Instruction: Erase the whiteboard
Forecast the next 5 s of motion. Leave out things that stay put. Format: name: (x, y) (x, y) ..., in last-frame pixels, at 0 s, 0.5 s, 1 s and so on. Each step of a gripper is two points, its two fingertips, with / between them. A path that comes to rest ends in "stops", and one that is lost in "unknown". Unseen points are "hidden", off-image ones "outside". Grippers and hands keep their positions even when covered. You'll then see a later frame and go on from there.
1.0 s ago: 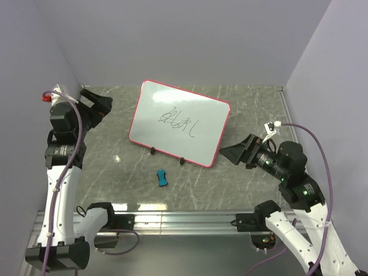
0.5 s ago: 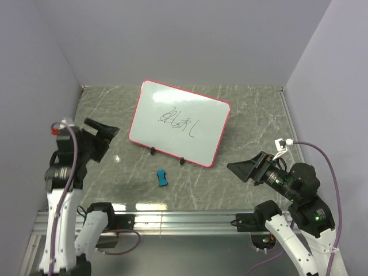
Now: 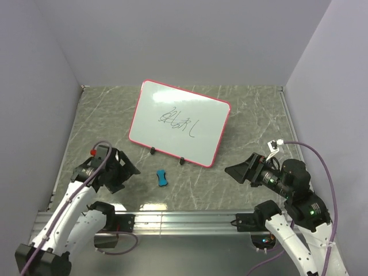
red-framed whiteboard: (179, 122) (179, 122) (179, 122) (179, 122) (179, 122) (179, 122) (178, 121) (178, 120) (181, 115) stops
blue bone-shaped eraser: (162, 178) (163, 178) (164, 178) (162, 171) (164, 156) (176, 142) (195, 131) (173, 128) (173, 125) (197, 130) (153, 108)
robot's left gripper: (125, 185)/(139, 172) (151, 179)/(166, 173) (163, 175)/(166, 174) (161, 165)/(162, 165) (164, 150)/(165, 150) (176, 135)/(177, 135) (195, 126)/(196, 125) (173, 124)/(174, 124) (175, 120)/(176, 119) (199, 127)/(200, 127) (151, 103)/(152, 103)
robot's right gripper: (225, 167)/(237, 169) (224, 171)/(238, 173) (224, 166)/(239, 169) (216, 128)/(229, 134) (219, 112)/(226, 118) (217, 112)/(219, 114) (216, 116)/(216, 116) (215, 117)/(215, 118) (217, 114)/(218, 114) stops

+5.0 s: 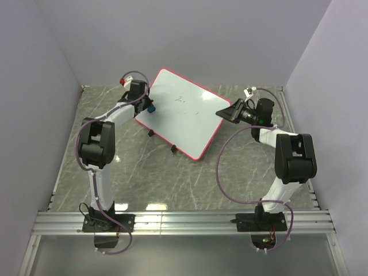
blue bone-shaped eraser: (149, 106) (169, 106) (197, 112) (172, 95) (187, 96) (188, 102) (173, 109) (159, 119) (144, 146) (141, 166) (141, 166)
robot's left gripper: (150, 103)/(150, 103) (175, 103)/(176, 103) (203, 109)/(203, 109) (170, 92)/(170, 92) (195, 92)/(196, 92) (188, 99)/(188, 99) (174, 104)/(175, 103) (160, 111)/(161, 110) (137, 155)/(140, 153) (130, 164)/(148, 156) (150, 121)/(172, 115)
robot's right gripper: (216, 114)/(216, 114) (217, 114)/(218, 114) (218, 115)/(218, 115) (215, 116)/(215, 116) (211, 121)/(211, 121) (208, 122)/(209, 122) (201, 123)/(208, 127) (205, 119)/(214, 122) (215, 130)/(226, 134) (223, 132)/(235, 137) (227, 141)/(234, 141)

